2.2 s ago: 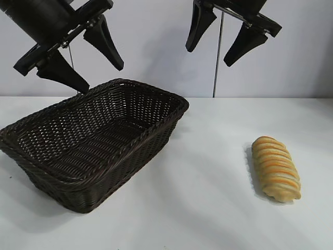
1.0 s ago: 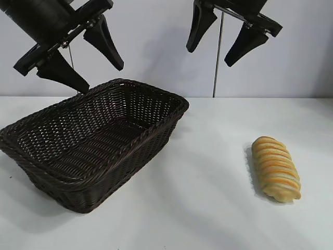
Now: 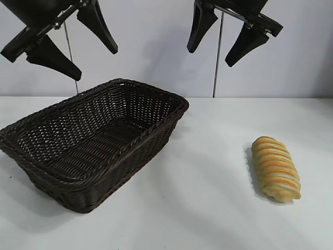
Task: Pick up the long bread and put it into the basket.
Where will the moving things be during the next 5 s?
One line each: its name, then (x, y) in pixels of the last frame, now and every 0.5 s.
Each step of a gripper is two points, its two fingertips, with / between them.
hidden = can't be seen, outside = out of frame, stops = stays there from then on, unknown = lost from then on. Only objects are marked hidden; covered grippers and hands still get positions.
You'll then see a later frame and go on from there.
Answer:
dark wicker basket: (94, 143) (94, 143) (94, 143) (94, 143) (94, 143) (94, 143) (94, 143) (94, 143) (104, 142) (118, 141) (121, 138)
left gripper: (79, 79)/(116, 52) (29, 81)/(76, 59) (2, 101)/(46, 85) (0, 138)/(42, 118) (0, 160)/(43, 133) (2, 165)/(49, 132) (11, 183)/(53, 150) (18, 185)/(44, 161) (30, 176)/(46, 160) (43, 162)/(52, 154) (41, 159)/(50, 154)

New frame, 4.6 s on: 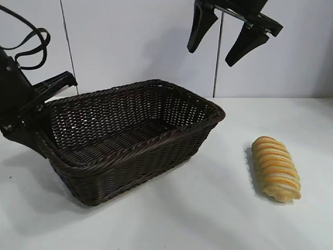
dark wicker basket: (125, 139) (119, 138) (135, 131) (138, 137) (141, 142) (143, 145) stops
left gripper: (47, 157)/(55, 151) (38, 160)/(48, 155) (55, 130)/(63, 126) (62, 134)/(70, 130) (69, 138)/(77, 134) (68, 139)/(86, 134) (59, 133)/(95, 126) (60, 114)/(93, 102) (61, 87)/(95, 72) (62, 61)/(96, 43) (85, 65)/(120, 46)

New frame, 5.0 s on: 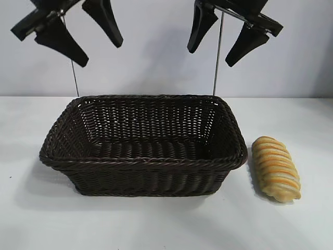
left gripper: (85, 65)/(120, 46) (84, 77)/(118, 59) (83, 85)/(118, 67) stops
right gripper: (190, 52)/(229, 66) (190, 52)/(229, 66) (190, 52)/(229, 66) (199, 53)/(238, 64) (220, 64)/(260, 70) (239, 85)/(282, 89) (258, 105)/(303, 108) (264, 140)/(310, 142) (264, 164)/(309, 167) (268, 163)/(297, 164) (276, 161)/(289, 162)

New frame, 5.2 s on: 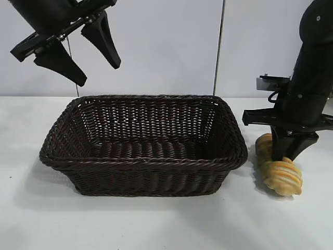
long ridged bread: (278, 165) (283, 125) (270, 103) (254, 82) (198, 94) (174, 117) (172, 139) (171, 146) stops
right gripper: (278, 161)/(288, 162) (283, 121)/(293, 121) (269, 97)/(280, 98) (254, 74)/(265, 76) (197, 87)/(209, 89) (172, 110)/(184, 111) (163, 115)/(188, 117) (159, 108)/(197, 114) (176, 77)/(214, 85) (215, 52)/(252, 66) (216, 46)/(252, 62)

